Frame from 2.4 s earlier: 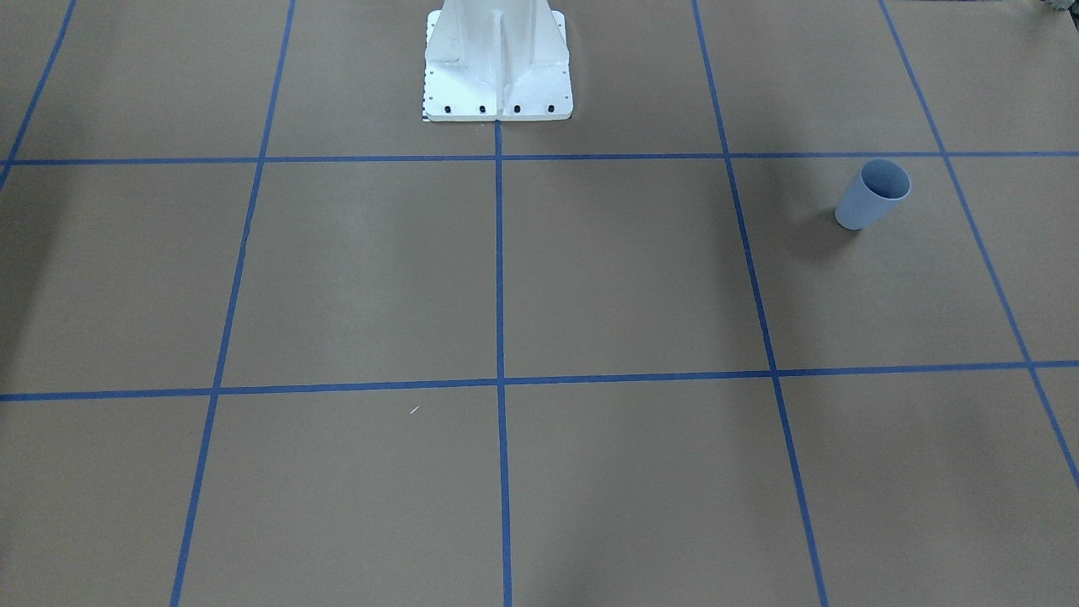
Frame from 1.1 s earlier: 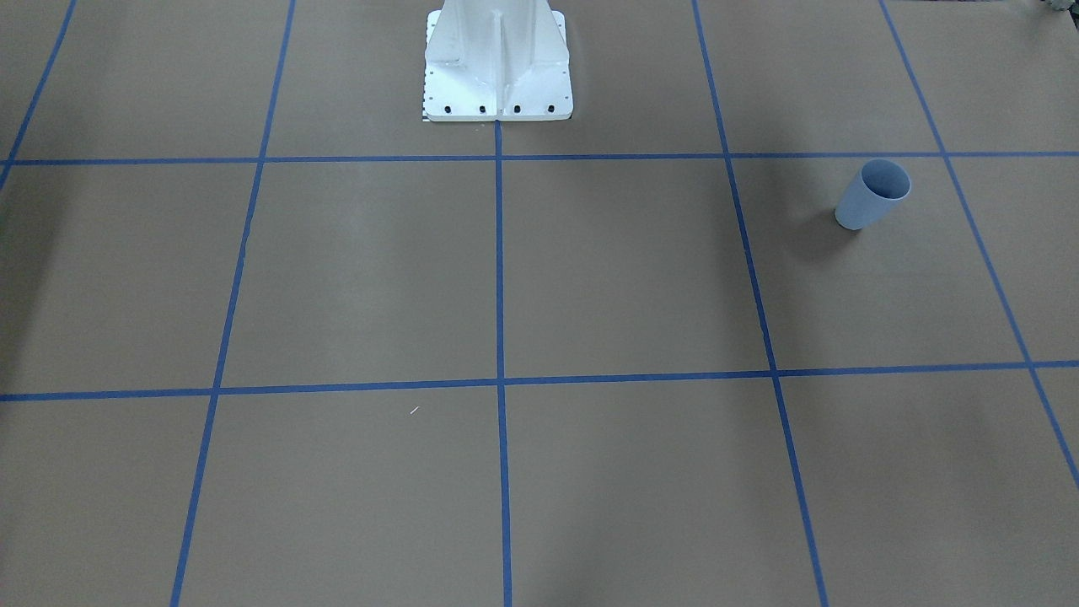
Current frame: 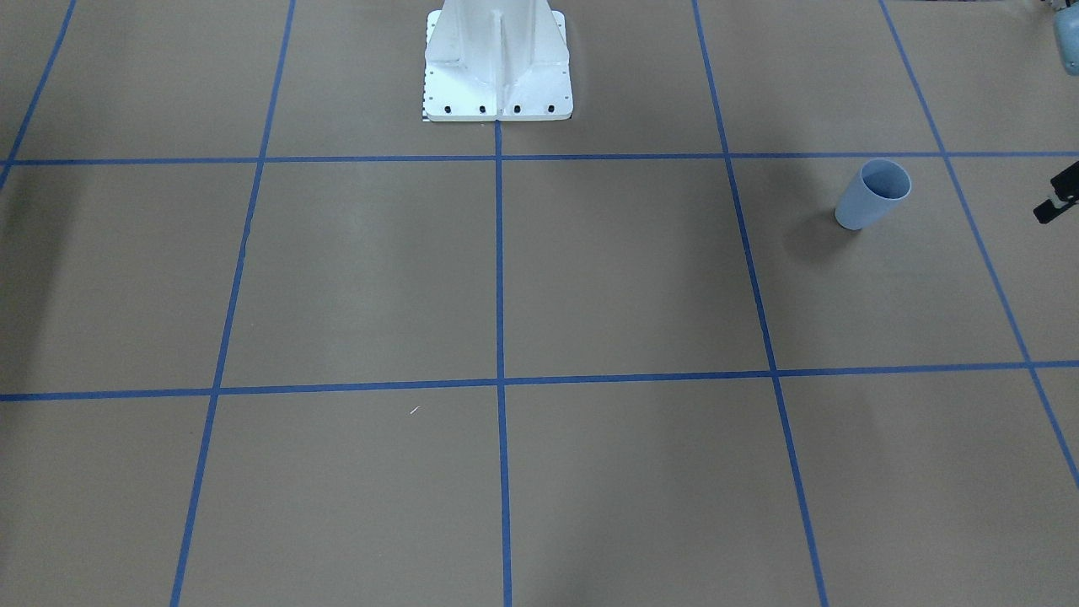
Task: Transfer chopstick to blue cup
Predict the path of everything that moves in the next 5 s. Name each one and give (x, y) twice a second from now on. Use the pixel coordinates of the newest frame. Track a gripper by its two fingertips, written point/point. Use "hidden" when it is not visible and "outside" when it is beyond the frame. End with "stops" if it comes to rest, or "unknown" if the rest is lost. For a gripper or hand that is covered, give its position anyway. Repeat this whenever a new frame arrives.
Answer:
blue cup: (872, 194) (872, 194) (872, 194) (872, 194) (872, 194) (872, 194) (865, 197) (808, 224) (750, 252) (685, 275) (614, 296)
robot's left gripper: outside/(1040, 219) (1009, 166)/(959, 163) (969, 162)/(921, 163) (955, 187)/(908, 190) (929, 189)/(883, 189) (918, 187)/(873, 188) (898, 189)/(883, 189) (877, 181)/(875, 181) (805, 234)/(803, 234) (675, 271)/(673, 272) (568, 305)/(565, 306)

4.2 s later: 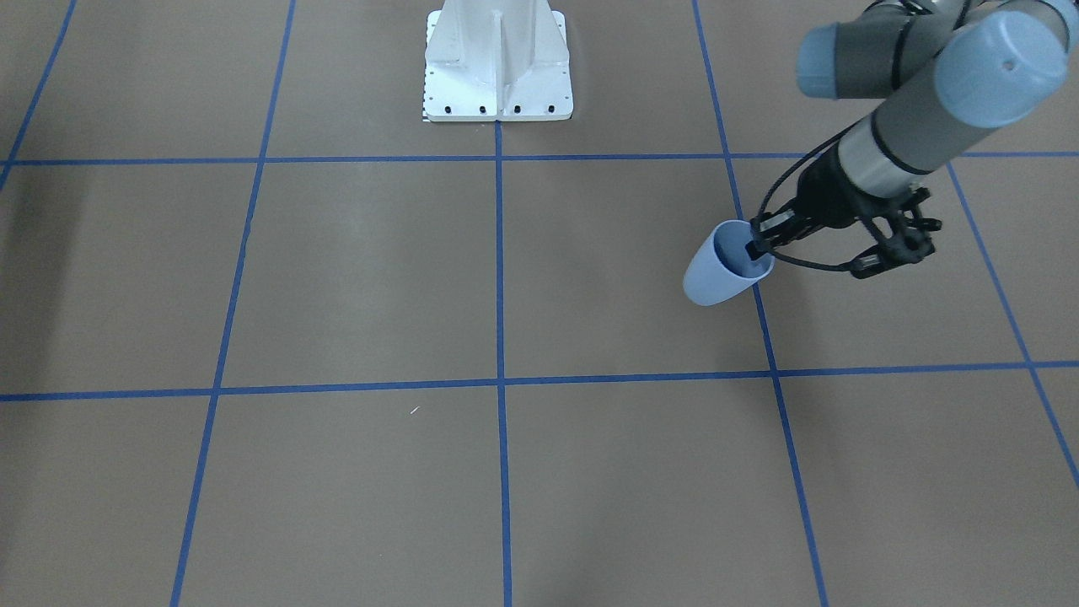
blue cup: (727, 263) (656, 284) (585, 305) (514, 325) (499, 320) stops
robot's left gripper: (754, 253)/(752, 253) (624, 284)/(622, 285) (550, 310)/(548, 311) (535, 311)/(532, 312) (526, 306)/(523, 307) (532, 295)/(506, 303) (602, 277)/(537, 292) (632, 265)/(564, 278) (667, 268)/(599, 280) (703, 267)/(636, 278) (706, 265)/(639, 276)

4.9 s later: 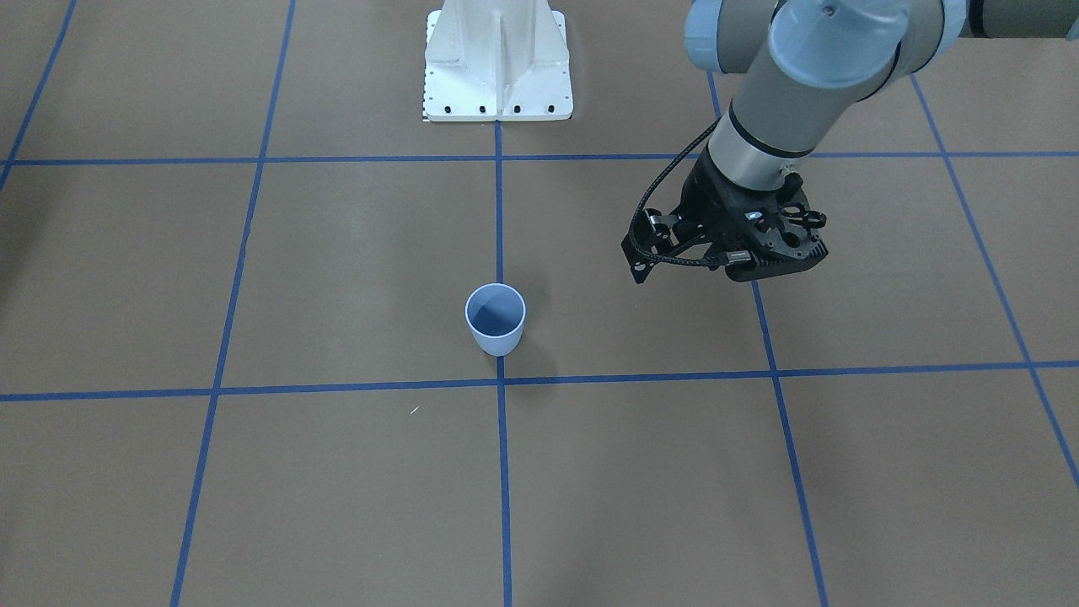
robot's left gripper: (706, 266)/(639, 276) (710, 265)/(643, 276) (712, 254)/(644, 264) (712, 248)/(643, 259) (710, 248)/(641, 258) (709, 246)/(639, 256) (708, 246)/(638, 255) (709, 243)/(639, 253) (714, 242)/(645, 251) (726, 240)/(658, 250) (803, 253)/(733, 259)

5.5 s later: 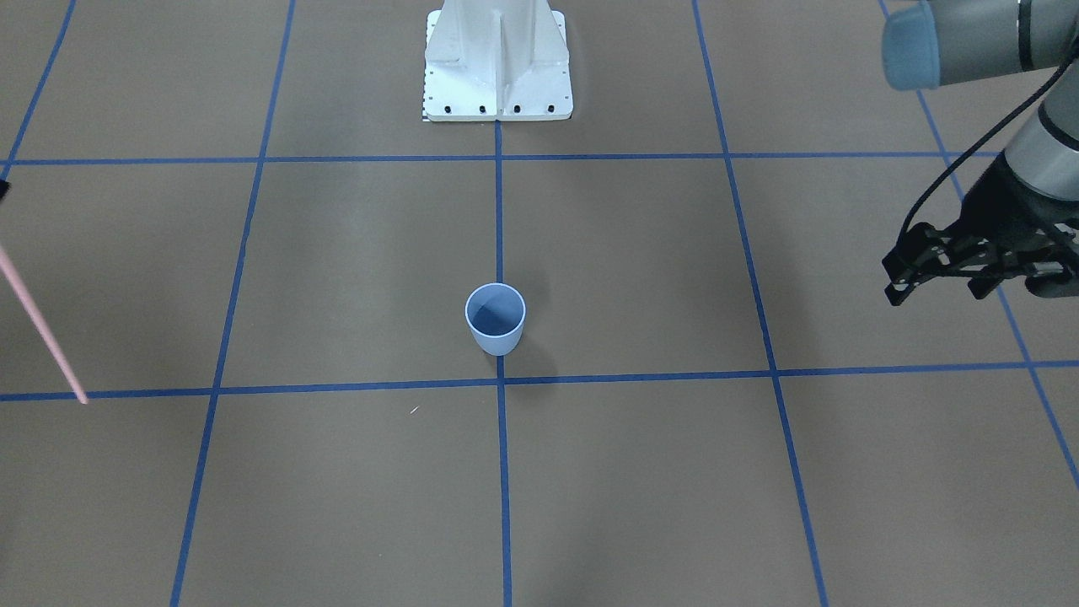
pink chopstick: (35, 312) (204, 277) (373, 241) (470, 230) (486, 245) (490, 255) (491, 264) (492, 272) stops
robot's left gripper: (965, 293)/(888, 298) (1025, 315)/(945, 320) (1041, 320)/(963, 325) (1065, 329)/(986, 335) (1066, 331)/(988, 337) (1066, 332)/(988, 338) (1066, 332)/(987, 338) (1069, 330)/(989, 335) outside/(1017, 319) outside/(1063, 287) outside
robot's right gripper: outside (280, 187)/(273, 185) (442, 148)/(435, 146) (487, 160)/(481, 158) (496, 179)/(490, 177) (506, 216)/(497, 214) (509, 235)/(473, 226) (400, 271)/(330, 272) (147, 322)/(63, 337) outside outside

